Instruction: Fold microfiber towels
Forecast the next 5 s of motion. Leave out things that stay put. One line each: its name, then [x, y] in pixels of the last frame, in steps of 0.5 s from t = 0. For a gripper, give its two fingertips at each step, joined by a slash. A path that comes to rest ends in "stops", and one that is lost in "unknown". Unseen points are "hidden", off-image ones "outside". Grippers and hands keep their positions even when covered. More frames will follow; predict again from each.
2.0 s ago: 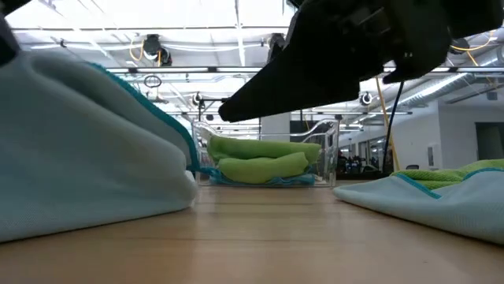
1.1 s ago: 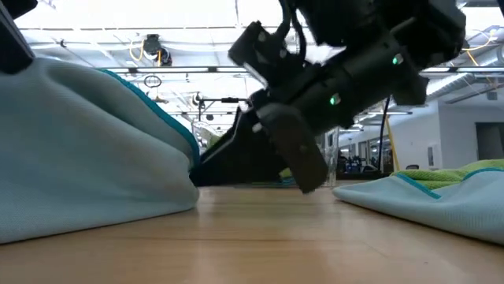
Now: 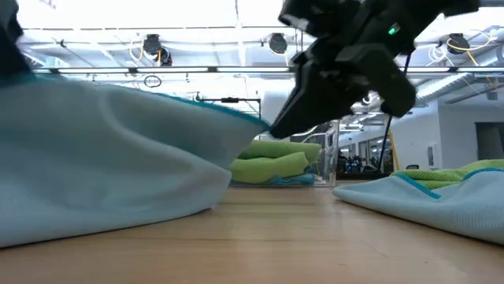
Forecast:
light blue microfiber towel with teal trim: [104, 156] [117, 160] [134, 183] [142, 198] [142, 199] [143, 191] [145, 186] [144, 186] [141, 162] [135, 177] [134, 188]
robot's left gripper: [42, 102]/[18, 74] [52, 43]/outside [37, 145]/[7, 122] [37, 182]/[18, 174] [20, 217]/outside outside outside outside [5, 125]/[2, 125] [34, 100]/[24, 96] outside
robot's right gripper: [272, 139]/[272, 139] [307, 104]/[307, 104] [326, 120]/[325, 120] [327, 119]/[327, 119] [327, 119]/[327, 119] [327, 119]/[327, 119] [327, 119]/[327, 119] [324, 117]/[324, 117] stops

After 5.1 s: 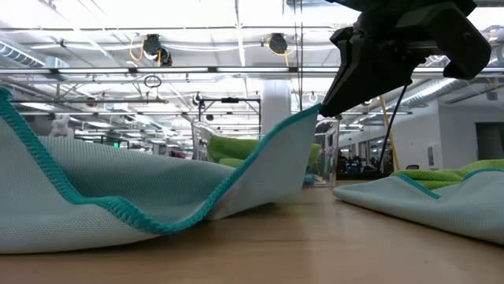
light blue microfiber towel with teal trim: [134, 188] [134, 188] [139, 193] [145, 197] [150, 201] [150, 201] [149, 200] [154, 152] [158, 89] [140, 83] [131, 90]
robot's left gripper: outside [24, 111]/[6, 106] outside outside outside outside outside outside outside outside outside
robot's right gripper: [323, 118]/[323, 118] [323, 118]/[323, 118] [325, 118]/[323, 117] [352, 128]/[337, 117] [398, 168]/[376, 154] [378, 185]/[355, 164] [362, 175]/[361, 173] [329, 8]/[329, 8] outside outside outside

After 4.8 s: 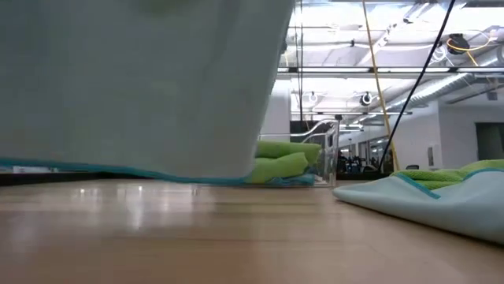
light blue microfiber towel with teal trim: [130, 79] [131, 103] [133, 123] [135, 110] [174, 85] [142, 78] [160, 94] [150, 120] [139, 148] [138, 142] [138, 131]
robot's right gripper: outside outside [254, 7]/[254, 7] outside outside outside outside outside [243, 39]/[243, 39] [238, 30]/[238, 30] [229, 3]/[229, 3]

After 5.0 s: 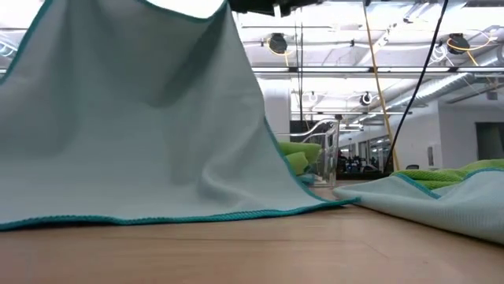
light blue microfiber towel with teal trim: [138, 130] [138, 141] [138, 153] [137, 158] [135, 156] [185, 151] [234, 147] [283, 142] [207, 156] [162, 165] [164, 169]
robot's left gripper: outside [68, 23]/[68, 23] outside [25, 39]/[24, 38] [25, 5]/[24, 4] outside outside outside outside [44, 66]/[44, 66] [75, 53]/[75, 53]
robot's right gripper: [230, 4]/[230, 4] [241, 50]/[241, 50] [249, 55]/[249, 55] [284, 86]/[284, 86] [273, 44]/[273, 44] outside outside outside [255, 12]/[255, 12] [269, 59]/[269, 59] [259, 50]/[259, 50]

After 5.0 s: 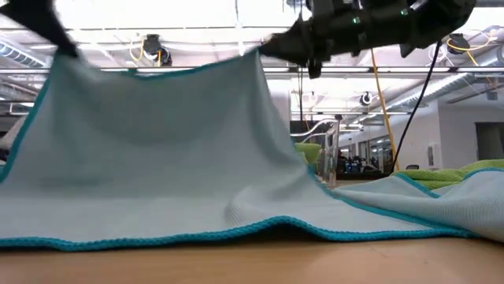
light blue microfiber towel with teal trim: [164, 169] [161, 168] [150, 174] [146, 170] [142, 167] [144, 169] [148, 165] [149, 162] [153, 168] [157, 175] [164, 183]
robot's left gripper: [75, 53]/[75, 53] [76, 54]/[76, 54] [30, 63]/[29, 63] outside outside outside outside outside outside outside outside
robot's right gripper: [259, 50]/[259, 50] [260, 50]/[260, 50] [267, 61]/[267, 61] [281, 64]/[281, 64] [280, 59]/[280, 59] [302, 82]/[302, 82] [312, 76]/[312, 76] [319, 80]/[319, 80] [335, 98]/[335, 98] [329, 95]/[328, 96] [328, 93]/[326, 99]

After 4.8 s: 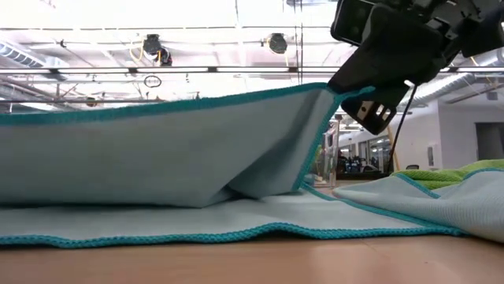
light blue microfiber towel with teal trim: [159, 178] [170, 189] [182, 200] [193, 211] [193, 211] [193, 213] [188, 215] [180, 215] [180, 215] [152, 212] [158, 210]
robot's left gripper: outside outside outside [54, 148]/[24, 140] [37, 194]/[13, 193] [23, 206]/outside outside outside outside [44, 200]/[31, 208] [70, 161]/[65, 170]
robot's right gripper: [328, 94]/[327, 98] [336, 97]/[330, 114] [316, 95]/[314, 118] [274, 157]/[282, 174] [267, 179]/[277, 193] [277, 196]/[277, 197] [306, 166]/[307, 168] [259, 95]/[265, 111] [205, 150]/[206, 153] [223, 215]/[225, 216] [183, 179]/[185, 180]

